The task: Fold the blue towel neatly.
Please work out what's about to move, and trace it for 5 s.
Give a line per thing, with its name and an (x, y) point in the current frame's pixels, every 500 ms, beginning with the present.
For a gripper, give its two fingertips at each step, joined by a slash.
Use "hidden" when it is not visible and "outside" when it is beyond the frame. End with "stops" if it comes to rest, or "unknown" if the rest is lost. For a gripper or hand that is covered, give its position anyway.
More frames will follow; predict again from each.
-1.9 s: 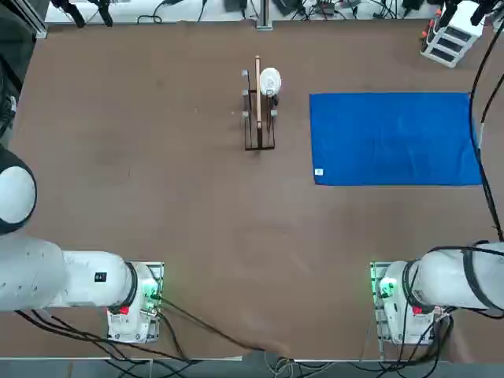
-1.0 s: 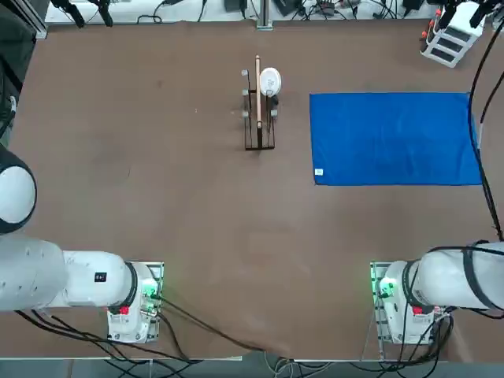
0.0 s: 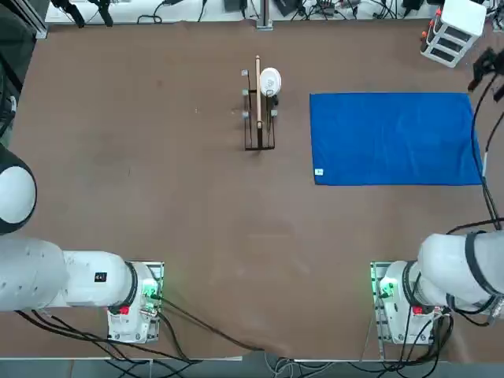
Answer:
right gripper: (470, 90)/(496, 101) (478, 118)/(501, 131) (480, 142)/(501, 156) (480, 156)/(497, 170) (477, 164)/(493, 176) (475, 169)/(490, 182) (475, 173)/(489, 186) stops

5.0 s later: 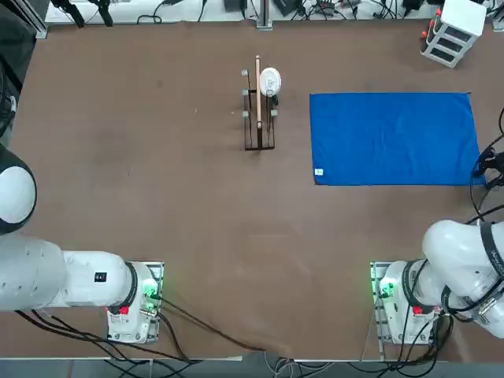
blue towel: (395, 139) (395, 139) (395, 139) (395, 139) (394, 139) (390, 139) (386, 139) (379, 139) (371, 139) (366, 139) (363, 139)
right gripper: (475, 176)/(487, 188) (474, 175)/(485, 187) (473, 174)/(483, 183) (472, 173)/(480, 182) (470, 171)/(474, 175) (460, 158)/(463, 160) (448, 140)/(450, 143) (424, 136)/(427, 138) (400, 134)/(402, 136) (379, 137)/(381, 138) (363, 142)/(366, 144)

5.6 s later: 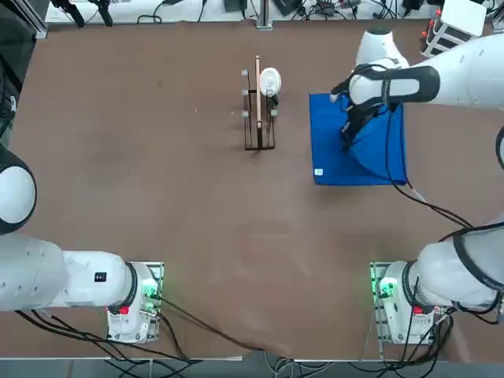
right gripper: (344, 149)/(346, 150) (333, 154)/(336, 156) (323, 160)/(325, 161) (317, 165)/(319, 167) (314, 170)/(317, 172) (312, 174)/(314, 175) (310, 177)/(313, 177) (303, 170)/(318, 162) (304, 145)/(323, 137) (318, 117)/(338, 115) (331, 105)/(349, 109)

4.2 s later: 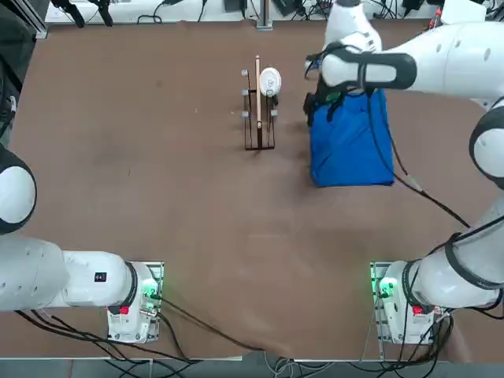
right gripper: (310, 126)/(329, 120) (326, 108)/(346, 109) (337, 102)/(352, 110) (341, 98)/(353, 111) (342, 98)/(350, 112) (343, 101)/(349, 115) (341, 104)/(348, 117) (341, 105)/(347, 118) stops

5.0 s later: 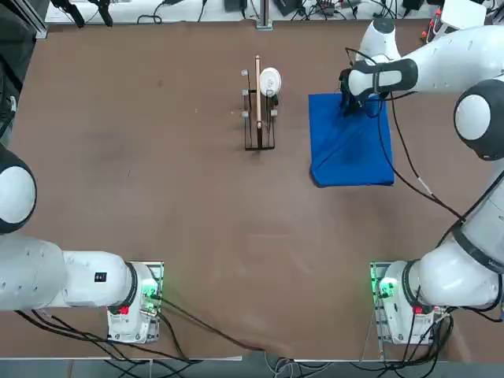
right gripper: (341, 109)/(345, 116) (342, 111)/(344, 115) (342, 111)/(345, 113) (343, 110)/(345, 113) (343, 109)/(345, 112) (340, 103)/(342, 105) (333, 96)/(335, 97) (322, 95)/(324, 96) (315, 93)/(318, 94) (311, 90)/(314, 92) (309, 91)/(311, 92)

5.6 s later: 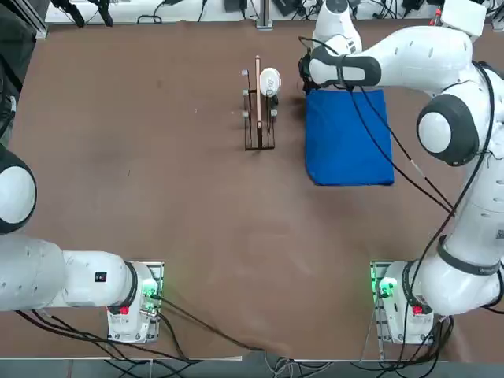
right gripper: (306, 92)/(309, 93) (305, 90)/(307, 91) (302, 91)/(305, 92) (297, 88)/(306, 94) (298, 76)/(313, 86) (316, 57)/(337, 62) (352, 40)/(375, 39) (393, 26)/(419, 20) (410, 21)/(438, 15) (420, 18)/(448, 14) (430, 15)/(459, 14)

